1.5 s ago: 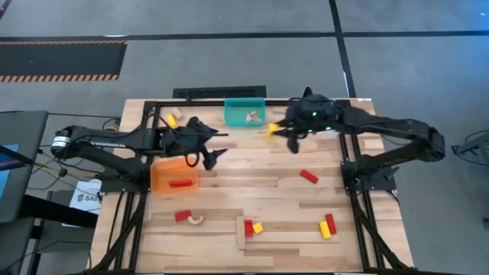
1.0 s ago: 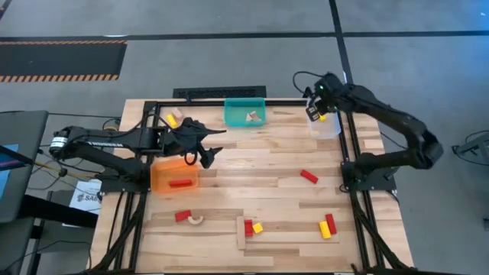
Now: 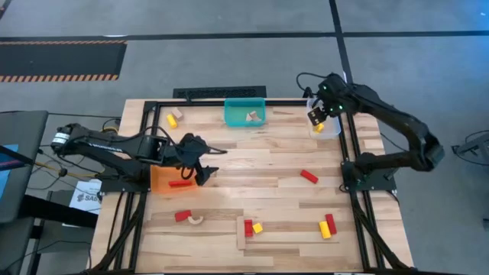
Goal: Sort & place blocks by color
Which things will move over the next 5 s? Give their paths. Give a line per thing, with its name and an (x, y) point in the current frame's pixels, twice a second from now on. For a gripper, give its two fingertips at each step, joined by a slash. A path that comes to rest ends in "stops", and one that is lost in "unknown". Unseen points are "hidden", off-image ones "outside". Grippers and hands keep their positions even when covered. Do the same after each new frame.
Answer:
red cylinder block: (309, 176) (309, 176) (309, 176) (309, 176) (309, 176) hidden hidden (265, 163) (258, 160) (251, 170) (249, 174)
robot's left gripper: (210, 152)/(218, 169) (206, 200)/(203, 221) (204, 206)/(203, 228) (214, 195)/(213, 216) (216, 192)/(214, 213) (216, 191)/(215, 211) (214, 190)/(214, 211) (215, 163)/(220, 177) (230, 166)/(235, 162) (245, 175)/(254, 171) (245, 175)/(252, 172)
robot's right gripper: (316, 116)/(326, 111) (311, 131)/(320, 125) (307, 139)/(316, 131) (325, 168)/(336, 161) (310, 172)/(319, 166) (305, 181)/(312, 172) (304, 181)/(306, 178) (264, 168)/(265, 164) (254, 162)/(255, 158) (248, 174)/(249, 170) (247, 176)/(248, 172)

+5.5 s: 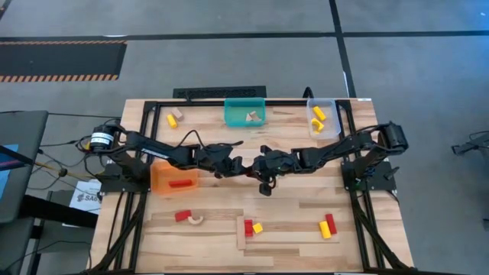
red cylinder block: (248, 174) (248, 174) (221, 162) (177, 162) (174, 164) (171, 169) (170, 172) (170, 172) (170, 172) (170, 172) hidden
robot's left gripper: (246, 172)/(250, 171) (248, 172)/(249, 171) (215, 164)/(216, 164) (170, 160)/(171, 160) (171, 162)/(175, 163) (166, 160)/(177, 163) (181, 157)/(189, 160) (181, 161)/(181, 161) (168, 159)/(168, 159) (219, 177)/(219, 177) (222, 184)/(222, 187)
robot's right gripper: (247, 176)/(247, 172) (247, 177)/(247, 171) (255, 172)/(256, 161) (254, 171)/(255, 161) (253, 171)/(256, 161) (254, 171)/(256, 161) (254, 173)/(256, 163) (254, 174)/(256, 164) (254, 172)/(256, 163) (277, 210)/(279, 203) (293, 227)/(298, 220)

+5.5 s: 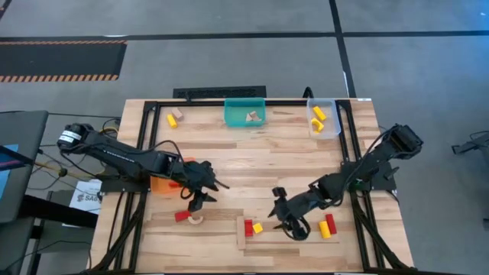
yellow cube: (258, 228) (258, 228) (258, 228) (257, 227) hidden hidden hidden (319, 118) (322, 120) hidden (322, 119)
robot's left gripper: (218, 192)/(216, 201) (212, 196)/(211, 208) (211, 196)/(211, 208) (210, 196)/(209, 208) (210, 196)/(209, 207) (211, 188)/(212, 199) (227, 143)/(232, 152) (228, 128)/(233, 135) (229, 139)/(232, 148) (225, 162)/(221, 174) (213, 195)/(207, 205)
robot's right gripper: (274, 229)/(269, 218) (264, 239)/(256, 224) (259, 234)/(253, 219) (257, 234)/(253, 223) (263, 206)/(262, 200) (299, 143)/(302, 138) (320, 112)/(326, 110) (322, 113)/(326, 110) (319, 113)/(330, 107) (295, 146)/(304, 141) (300, 190)/(308, 181)

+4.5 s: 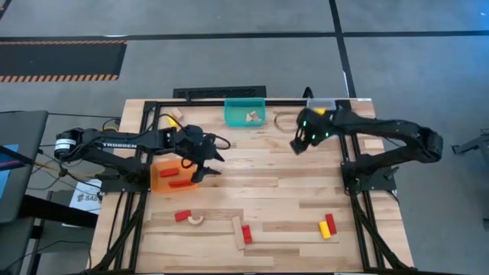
wooden arch block: (196, 221) (196, 221) hidden hidden hidden (235, 122) hidden (244, 112) stops
robot's left gripper: (225, 162)/(221, 174) (213, 195)/(207, 205) (199, 212)/(198, 225) (200, 214)/(199, 226) (211, 210)/(211, 212) (237, 125)/(238, 127) (244, 109)/(245, 110) (243, 102)/(249, 106) (227, 99)/(234, 107) (191, 98)/(199, 106) (170, 120)/(180, 126)
robot's right gripper: (295, 146)/(304, 141) (300, 190)/(308, 181) (306, 199)/(312, 188) (306, 199)/(312, 188) (305, 198)/(312, 187) (293, 200)/(301, 191) (285, 207)/(293, 200) (288, 211)/(297, 204) (289, 211)/(297, 203) (291, 210)/(300, 202) (287, 204)/(295, 195)

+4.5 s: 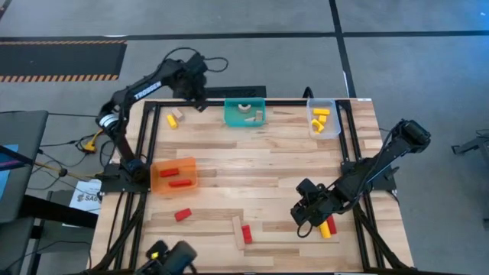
yellow cylinder block: (172, 121) (172, 121) (172, 121) (173, 122) (174, 125) (177, 129) (186, 134) hidden (268, 122) (303, 117) (305, 114)
robot's left gripper: (191, 98)/(199, 106) (170, 120)/(180, 126) (167, 119)/(178, 120) (168, 125)/(179, 123) (170, 125)/(175, 125) (180, 135)/(185, 135) (186, 136)/(191, 137) (199, 125)/(203, 127) (262, 124)/(264, 125) (309, 120)/(311, 121) (310, 129)/(311, 130)
robot's right gripper: (291, 210)/(300, 202) (287, 204)/(295, 195) (286, 203)/(294, 195) (288, 208)/(296, 199) (292, 209)/(300, 201) (291, 208)/(300, 199) (291, 208)/(300, 199) (293, 209)/(300, 200) (298, 207)/(303, 198) (297, 209)/(302, 200) (295, 191)/(302, 183)

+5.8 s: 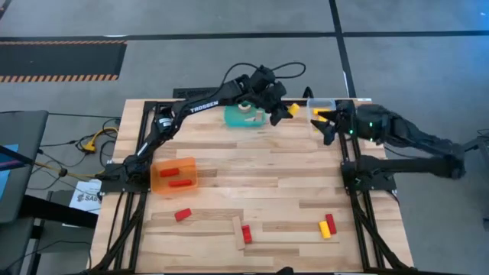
yellow cylinder block: (292, 111) (301, 117) (310, 118) (317, 112) (322, 112) (322, 121) (326, 125) stops
robot's left gripper: (291, 113)/(292, 116) (303, 116)/(304, 120) (309, 124)/(310, 128) (307, 121)/(308, 128) (255, 101)/(262, 115) (225, 101)/(235, 113) (221, 108)/(231, 118) (226, 106)/(234, 118) (231, 110)/(237, 123) stops
robot's right gripper: (310, 121)/(317, 114) (309, 117)/(311, 108) (304, 122)/(305, 113) (303, 121)/(303, 117) (316, 108)/(320, 107) (316, 110)/(321, 109) (310, 110)/(325, 106) (302, 131)/(314, 125) (308, 191)/(323, 186) (319, 234)/(336, 229) (315, 236)/(330, 229)

